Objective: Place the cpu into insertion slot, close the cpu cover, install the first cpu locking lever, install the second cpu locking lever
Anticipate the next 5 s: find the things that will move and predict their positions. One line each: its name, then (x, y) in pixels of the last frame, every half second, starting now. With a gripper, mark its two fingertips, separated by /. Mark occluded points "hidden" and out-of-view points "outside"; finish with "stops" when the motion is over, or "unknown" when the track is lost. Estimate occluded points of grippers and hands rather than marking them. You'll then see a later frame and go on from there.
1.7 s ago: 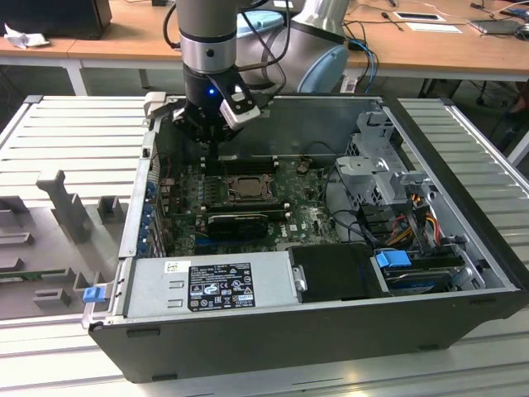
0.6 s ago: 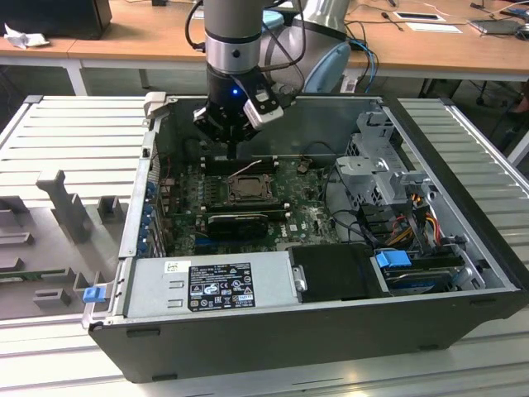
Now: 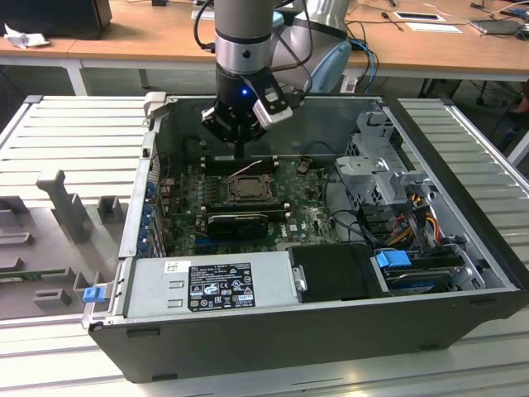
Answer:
gripper: (240, 167)/(240, 167) (241, 167)/(241, 167) (241, 167)/(241, 167) (241, 168)/(241, 168) (243, 171)/(242, 171) (245, 172)/(244, 172) (245, 172)/(245, 172) (245, 173)/(245, 173) (245, 174)/(245, 174) stops

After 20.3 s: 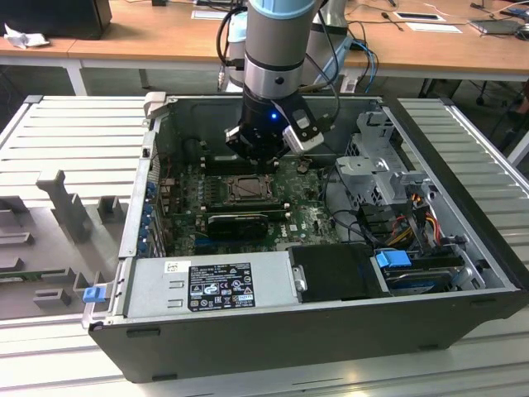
gripper: (263, 183)/(263, 183) (264, 186)/(263, 186) (264, 190)/(264, 190) (264, 195)/(264, 195) (263, 197)/(263, 197) (262, 200)/(262, 200) (262, 201)/(262, 201) (260, 203)/(260, 203) (251, 204)/(251, 204) (250, 204)/(250, 204) (248, 206)/(248, 206)

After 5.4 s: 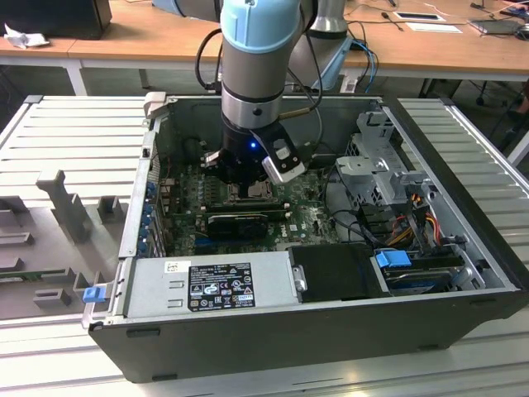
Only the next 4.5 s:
gripper: (246, 207)/(246, 207) (245, 207)/(245, 207) (243, 207)/(243, 207) (241, 206)/(241, 206) (239, 207)/(239, 207) (238, 209)/(237, 209) (235, 212)/(234, 212) (231, 214)/(231, 214) stops

